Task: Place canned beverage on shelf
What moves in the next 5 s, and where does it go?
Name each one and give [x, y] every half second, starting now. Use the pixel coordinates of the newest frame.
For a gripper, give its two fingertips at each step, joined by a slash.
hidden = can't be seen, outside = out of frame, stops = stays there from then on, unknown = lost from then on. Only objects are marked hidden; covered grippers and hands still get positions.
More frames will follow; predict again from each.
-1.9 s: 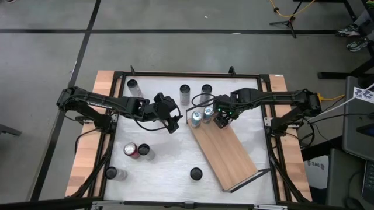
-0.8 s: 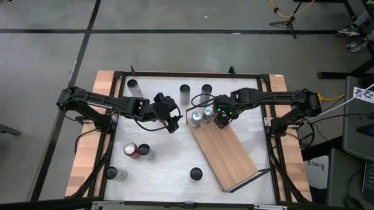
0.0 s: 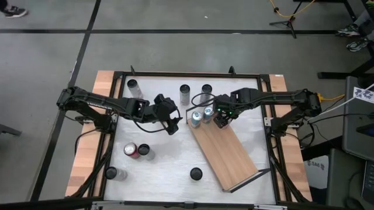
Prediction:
robot's left gripper: [177, 107]/[182, 117] [177, 107]/[182, 117] [177, 107]/[182, 117] [177, 107]/[182, 117] [177, 107]/[182, 117] [177, 107]/[182, 117] [177, 107]/[182, 117] [178, 107]/[183, 117] [183, 105]/[188, 115] [187, 92]/[193, 100] [168, 98]/[177, 100]
robot's right gripper: [221, 120]/[231, 113] [221, 120]/[231, 113] [221, 121]/[230, 114] [219, 122]/[230, 114] [223, 120]/[233, 112] [232, 111]/[241, 102] [238, 108]/[243, 99] [233, 105]/[238, 96] [231, 107]/[237, 96] [233, 107]/[239, 97] [236, 109]/[241, 98]

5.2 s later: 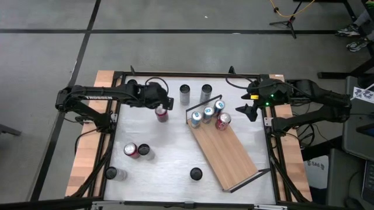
red soda can: [162, 114] [162, 114] [162, 114] [162, 114] [163, 115] [163, 115] [164, 116] [165, 120] [168, 125] stops
robot's left gripper: [160, 101]/[169, 102] [155, 104]/[164, 105] [155, 105]/[165, 107] [154, 105]/[166, 107] [156, 108]/[169, 111] [157, 109]/[170, 113] [160, 109]/[168, 115] [172, 118]/[175, 128] [175, 122]/[172, 134] [175, 121]/[171, 133] [175, 119]/[172, 133]

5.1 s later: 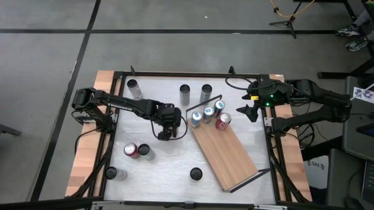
red soda can: [168, 125] [170, 126] [172, 126] [173, 127] [173, 127] [173, 127] [174, 130] [172, 140] [170, 141] [168, 140] [168, 139]
robot's left gripper: [174, 119]/[172, 133] [171, 117]/[175, 130] [169, 118]/[177, 129] [168, 120]/[179, 126] [168, 120]/[180, 126] [168, 122]/[179, 127] [170, 124]/[177, 130] [171, 135]/[170, 144] [169, 136]/[165, 145] [170, 132]/[165, 143] [170, 130]/[166, 143]

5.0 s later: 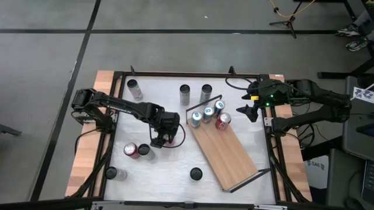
red soda can: [168, 139] [168, 138] [168, 137] [168, 138] [170, 138] [182, 136] [195, 132] [206, 129] [217, 125] stops
robot's left gripper: [170, 130]/[166, 143] [169, 130]/[167, 144] [168, 130]/[169, 143] [168, 130]/[169, 144] [170, 132]/[171, 143] [180, 130]/[181, 141] [198, 125]/[200, 137] [207, 122]/[211, 132] stops

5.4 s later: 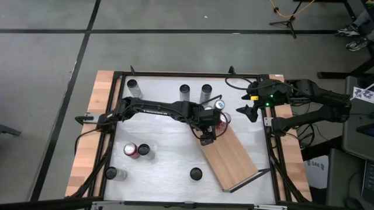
robot's left gripper: [207, 124]/[211, 135] [208, 124]/[211, 135] [207, 124]/[211, 135] [208, 123]/[212, 136] [211, 121]/[215, 135] [212, 125]/[216, 138] [205, 138]/[208, 150] [204, 146]/[207, 156] [206, 136]/[210, 144] [211, 131]/[215, 138] [210, 136]/[213, 143]

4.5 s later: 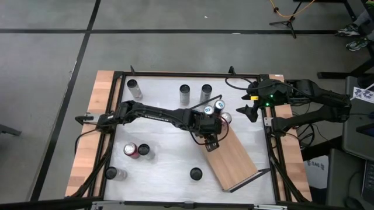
robot's left gripper: [211, 131]/[215, 138] [210, 136]/[213, 143] [185, 133]/[189, 140] [177, 133]/[182, 143] [169, 136]/[177, 148] [161, 122]/[173, 131] [131, 136]/[145, 141] [113, 146]/[130, 146] [118, 148]/[134, 147] [120, 148]/[136, 147] [122, 148]/[137, 147]

